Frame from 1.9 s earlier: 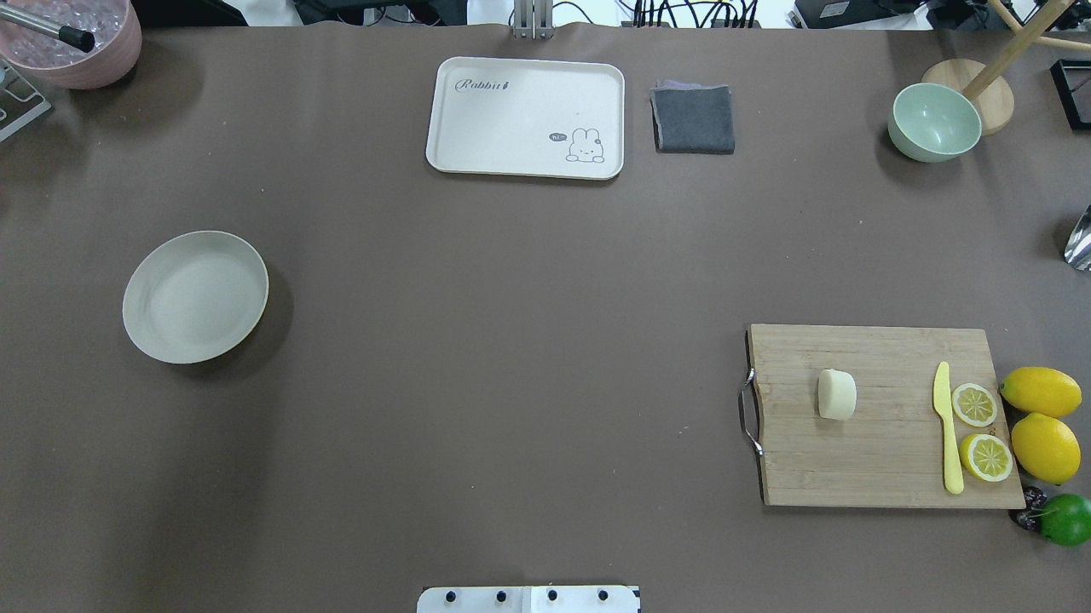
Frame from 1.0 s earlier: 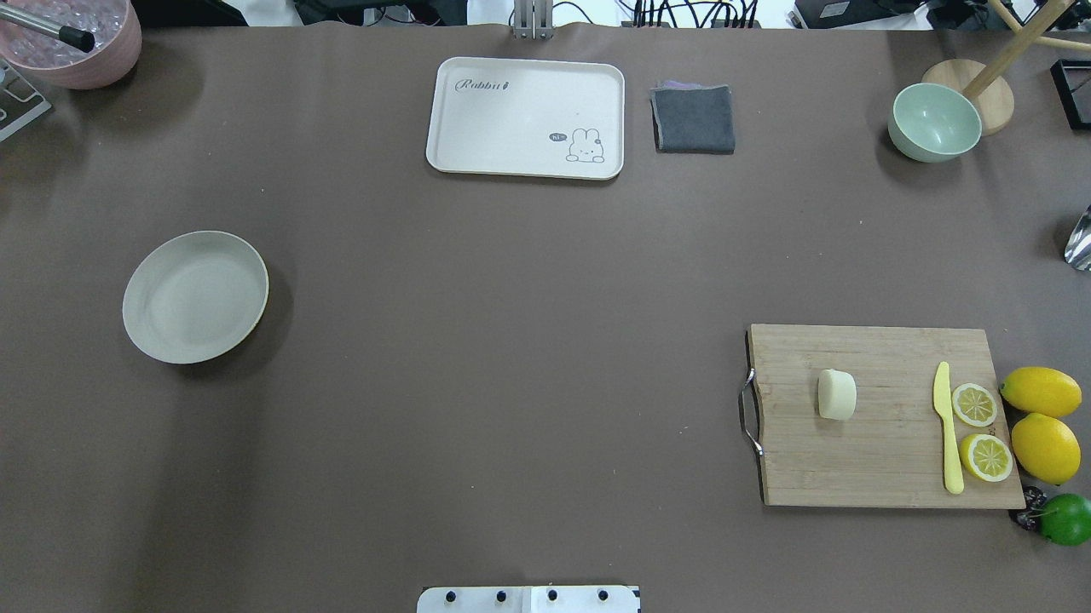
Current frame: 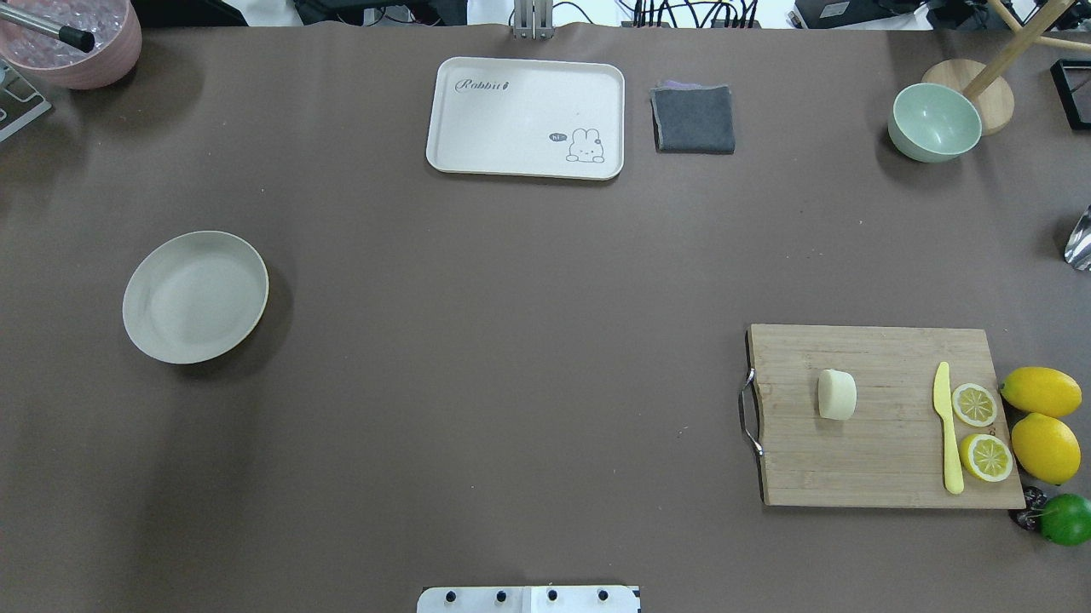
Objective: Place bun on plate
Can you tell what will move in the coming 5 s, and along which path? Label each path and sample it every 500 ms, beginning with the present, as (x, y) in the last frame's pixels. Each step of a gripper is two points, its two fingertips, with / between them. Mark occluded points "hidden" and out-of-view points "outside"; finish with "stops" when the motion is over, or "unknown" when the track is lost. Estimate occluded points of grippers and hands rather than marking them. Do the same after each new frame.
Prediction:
round cream plate: (196, 296) (196, 296) (196, 296) (196, 296) (196, 296) (196, 296) (196, 296) (196, 296) (204, 305) (260, 286) (393, 281)
robot's left gripper: outside outside outside outside outside outside (69, 298)/(116, 305) (111, 297)/(151, 303) (138, 301)/(148, 302) (189, 281)/(192, 280) (338, 288)/(341, 287)
robot's right gripper: outside outside outside outside outside (1061, 315)/outside (1021, 316)/(1067, 299) (1001, 321)/(1047, 306) (972, 331)/(1019, 318) (945, 327)/(993, 316) (875, 332)/(928, 323)

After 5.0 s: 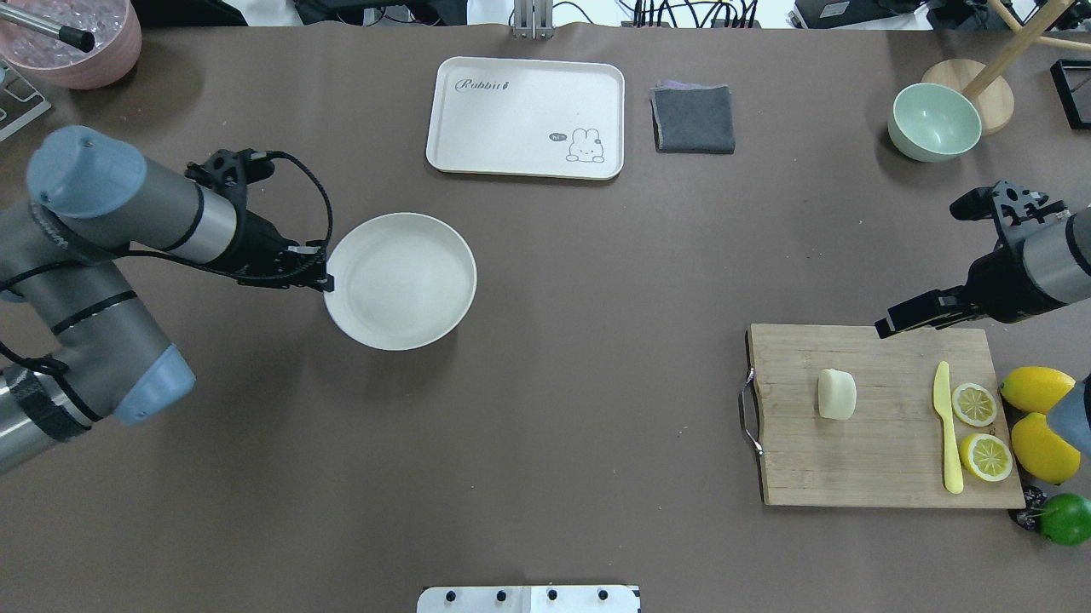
round cream plate: (401, 281) (488, 314) (521, 328) stops
white steamed bun: (835, 393) (835, 393) (835, 393) (835, 395) (795, 366) (622, 340) (535, 328) (522, 331) stops
robot's left gripper: (346, 290)/(349, 289) (438, 328)/(441, 327) (448, 335)/(450, 334) (444, 330)/(455, 327) (405, 318)/(458, 305) (270, 271)/(329, 262) (219, 258)/(280, 253) (222, 259)/(283, 254) (228, 258)/(288, 253) (182, 243)/(243, 240) outside/(18, 233)
robot's right gripper: (872, 333)/(924, 325) (807, 370)/(863, 366) (801, 393)/(854, 392) (814, 392)/(847, 392) (789, 368)/(797, 369) (611, 335)/(624, 336) (511, 320)/(529, 320) (505, 326)/(528, 326) (503, 335)/(556, 334) (536, 297)/(602, 299) (731, 265)/(796, 256)

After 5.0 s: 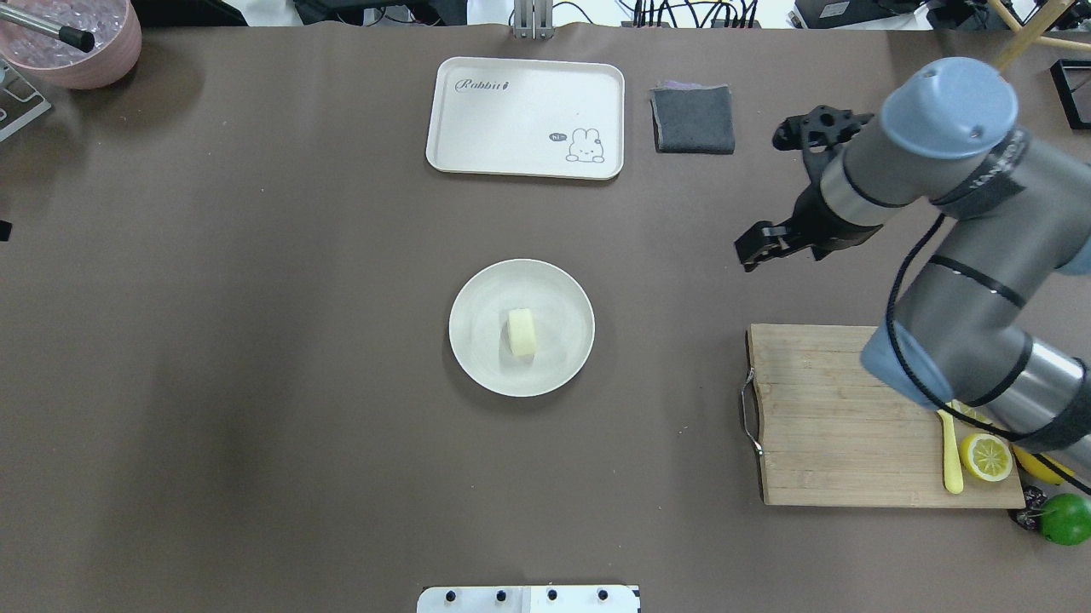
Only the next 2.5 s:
robot's left gripper: outside/(4, 235) outside outside outside outside outside
robot's right gripper: (746, 264)/(810, 253) (988, 242)/(1046, 216) outside outside outside outside

